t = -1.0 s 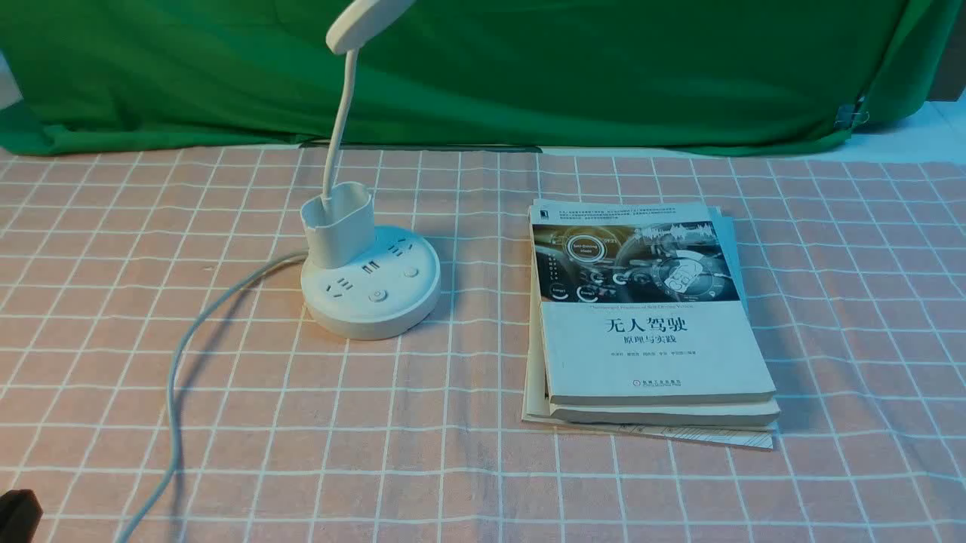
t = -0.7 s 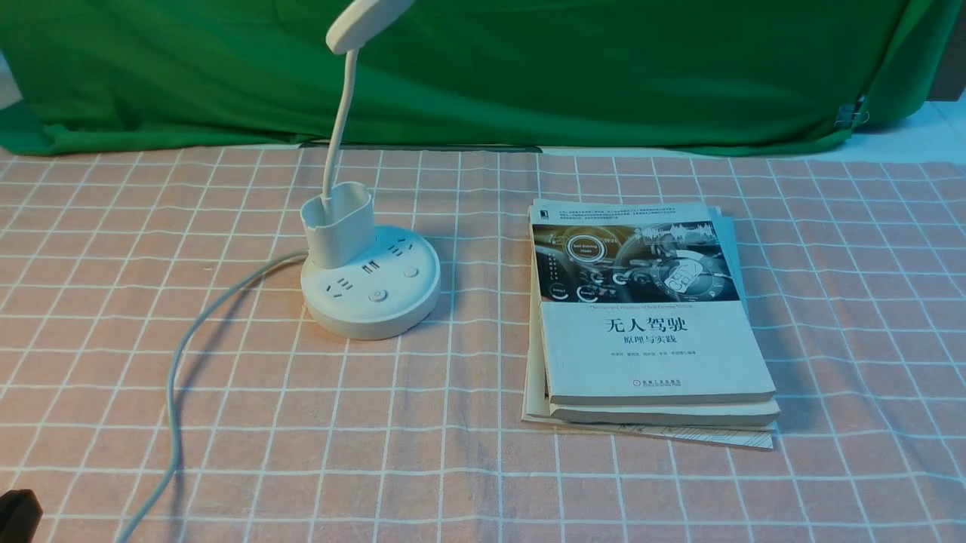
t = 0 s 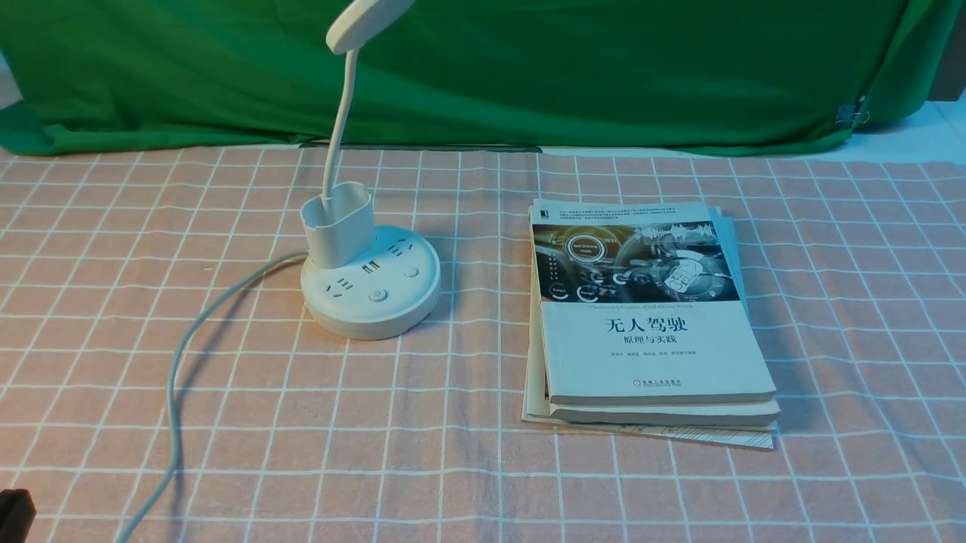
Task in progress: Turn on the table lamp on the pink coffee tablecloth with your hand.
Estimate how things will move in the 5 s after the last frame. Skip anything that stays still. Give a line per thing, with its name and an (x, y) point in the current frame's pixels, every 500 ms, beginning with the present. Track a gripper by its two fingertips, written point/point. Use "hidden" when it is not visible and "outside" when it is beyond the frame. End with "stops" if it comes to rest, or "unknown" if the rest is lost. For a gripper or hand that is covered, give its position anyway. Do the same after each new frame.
robot's left gripper: (19, 490)/(21, 490) outside outside outside (335, 283)/(335, 283) (412, 246)/(412, 246) (426, 257)/(427, 257) (429, 244)/(429, 244) stops

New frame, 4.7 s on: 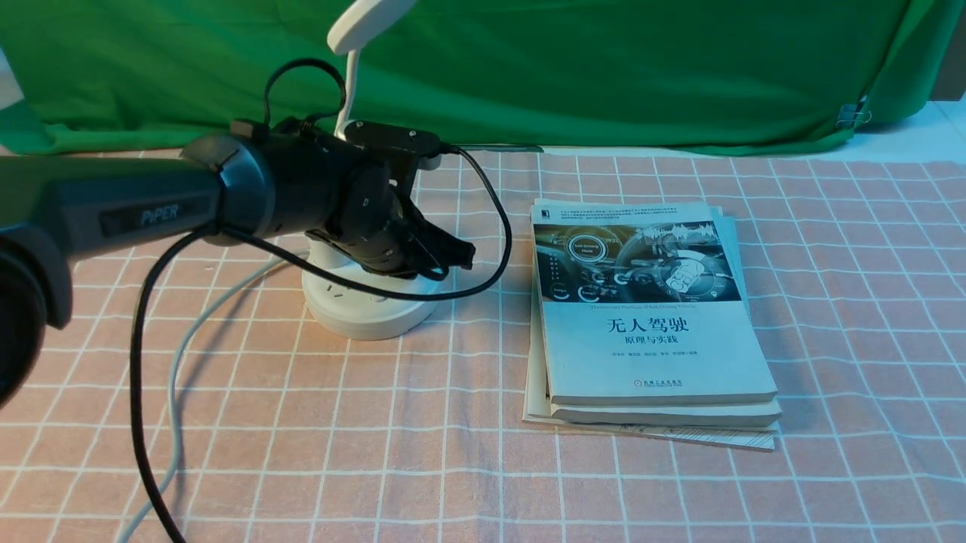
robot's left gripper: (425, 257)/(426, 257) (419, 248)/(420, 248) (267, 266)/(268, 266) (105, 320)/(105, 320) outside/(0, 382) outside (13, 476)/(14, 476) stops

